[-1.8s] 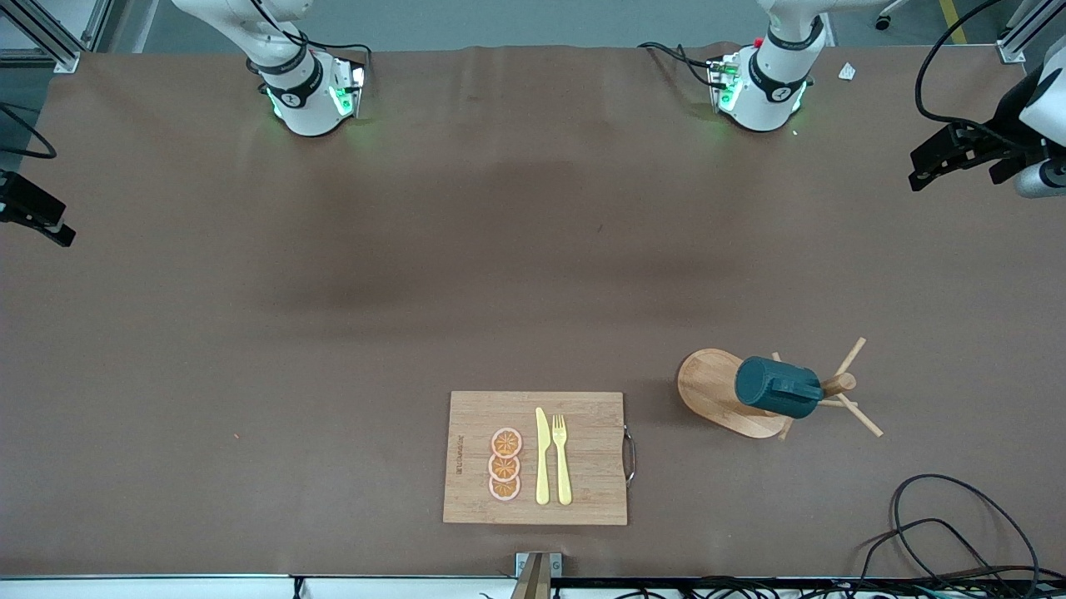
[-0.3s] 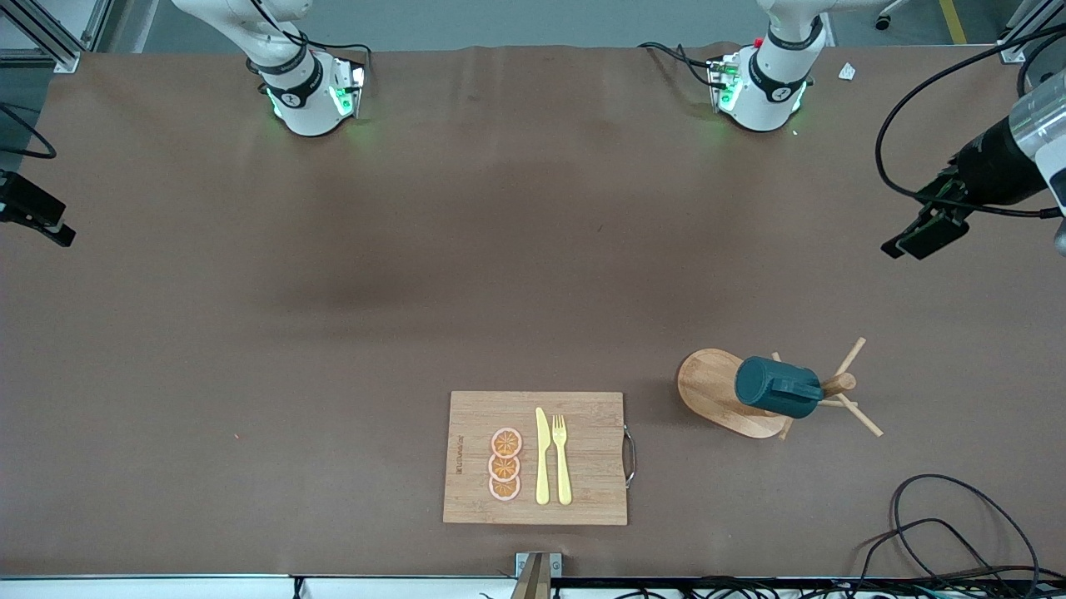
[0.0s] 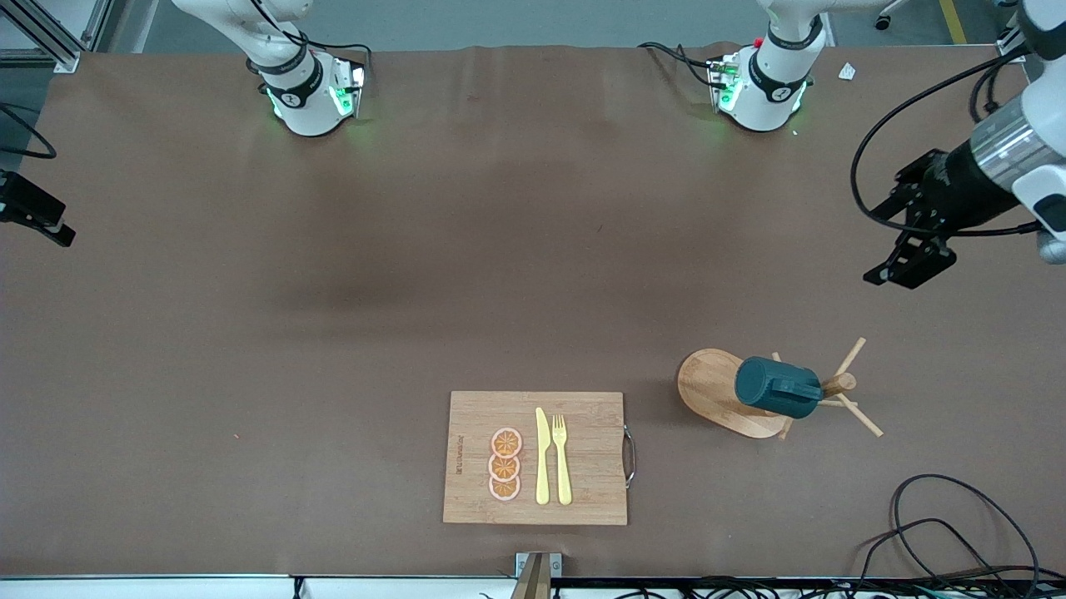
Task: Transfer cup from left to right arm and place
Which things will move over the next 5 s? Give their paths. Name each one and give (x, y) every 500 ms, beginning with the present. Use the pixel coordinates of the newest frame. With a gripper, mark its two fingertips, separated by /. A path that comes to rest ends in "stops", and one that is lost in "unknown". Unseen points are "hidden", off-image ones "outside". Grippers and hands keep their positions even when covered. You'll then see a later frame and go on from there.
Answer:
robot's left gripper: (870, 280)/(873, 222) (848, 330)/(832, 270) (827, 355)/(810, 296) (828, 377)/(814, 318) (830, 401)/(822, 344) (807, 412)/(802, 356) (792, 414)/(788, 359) (784, 417)/(781, 362) (782, 419)/(779, 364) stops

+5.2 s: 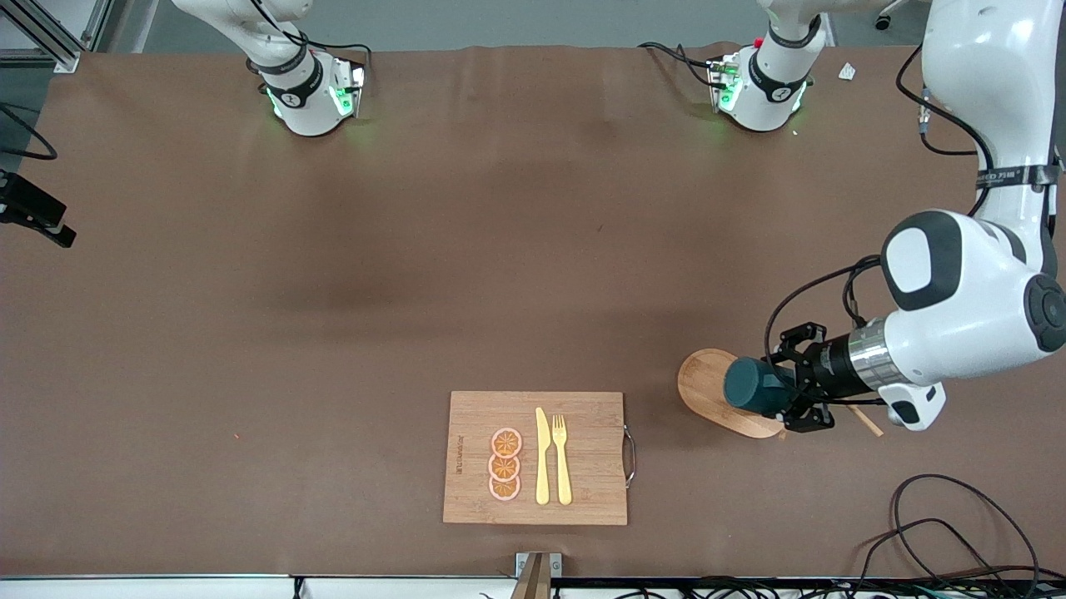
dark teal cup: (763, 386) (677, 355) (591, 325) (534, 292) (515, 265) (496, 257) (501, 296) (510, 298) stops
robot's left gripper: (766, 413)/(764, 365) (672, 358)/(690, 316) (562, 328)/(592, 298) (509, 296)/(544, 275) (495, 270)/(531, 252) (480, 267)/(517, 255) (484, 305)/(522, 298) (493, 302)/(532, 295) (487, 247)/(528, 236) (485, 174)/(525, 154) (542, 198)/(576, 161)
robot's right gripper: outside/(68, 241) outside/(68, 241) outside/(68, 241) outside/(68, 241) outside/(68, 241) outside/(67, 241) outside/(68, 241) (7, 247)/(79, 248) (40, 265)/(106, 267) (160, 279)/(217, 291) (238, 291)/(290, 308)

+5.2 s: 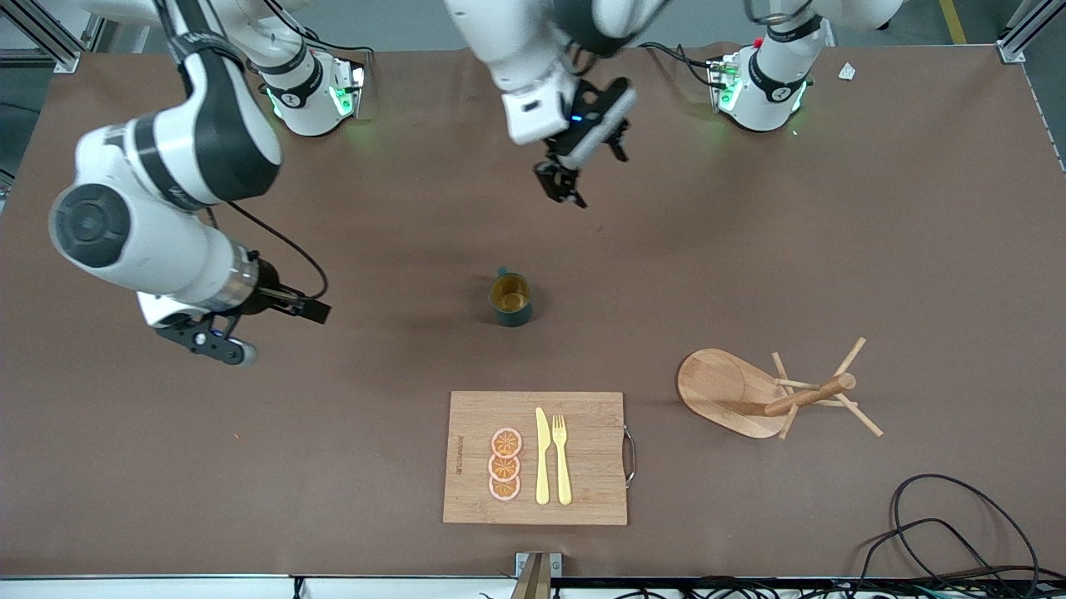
dark teal cup: (511, 298) hidden hidden hidden hidden hidden (350, 358) (238, 391) (228, 393) stops
robot's left gripper: (584, 204)/(621, 162) (711, 258)/(754, 211) (808, 284)/(860, 242) (872, 275)/(932, 244) (957, 214)/(1034, 197) (938, 187)/(1013, 175) (895, 177)/(968, 172) (899, 186)/(970, 180) (903, 193)/(975, 188) (915, 178)/(989, 173) (918, 173)/(992, 168)
robot's right gripper: (273, 294)/(323, 314) (394, 301)/(436, 327) (498, 294)/(532, 325) (513, 302)/(546, 330) (512, 314)/(526, 323) (504, 320)/(506, 321) (355, 359)/(358, 360) (248, 394)/(250, 395) (236, 392)/(244, 393) (195, 399)/(237, 400) (124, 353)/(182, 352)

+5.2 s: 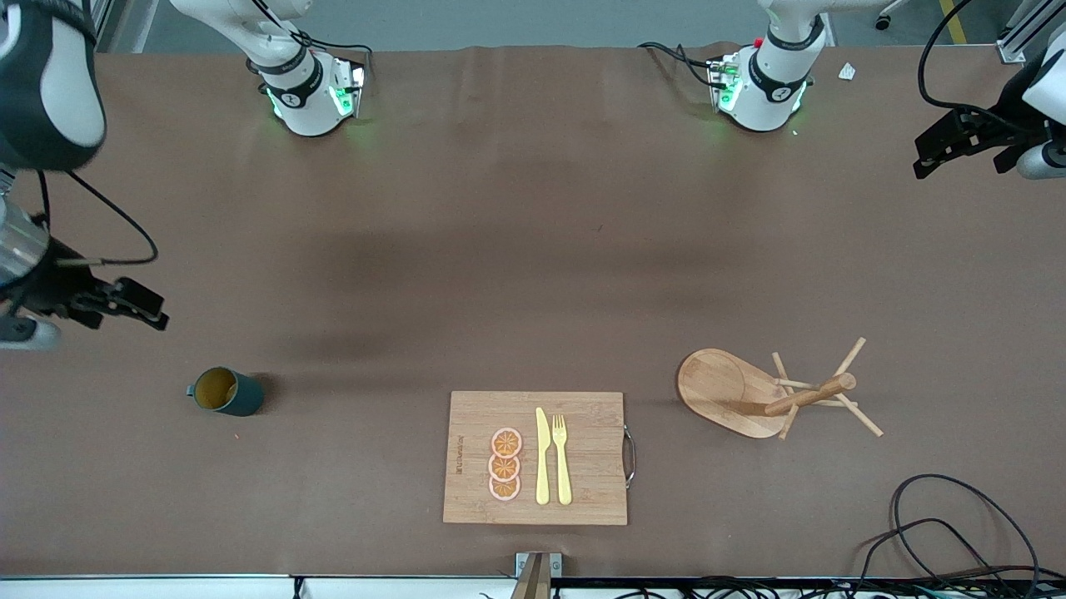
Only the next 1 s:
robot's right gripper: (98, 320)/(159, 322) (56, 231)/(124, 236) (48, 194)/(117, 200)

